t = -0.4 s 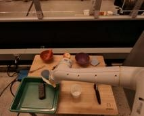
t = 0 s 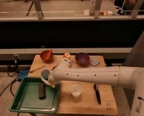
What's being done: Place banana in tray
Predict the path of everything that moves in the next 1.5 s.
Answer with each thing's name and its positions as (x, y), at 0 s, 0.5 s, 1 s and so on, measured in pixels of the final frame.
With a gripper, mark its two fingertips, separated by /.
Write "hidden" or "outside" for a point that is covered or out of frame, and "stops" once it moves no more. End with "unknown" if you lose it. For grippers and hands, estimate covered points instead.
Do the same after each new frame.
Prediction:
robot's right gripper: (51, 84)/(48, 83) (51, 85)/(46, 83) (51, 85)/(45, 83) (52, 86)/(43, 83)

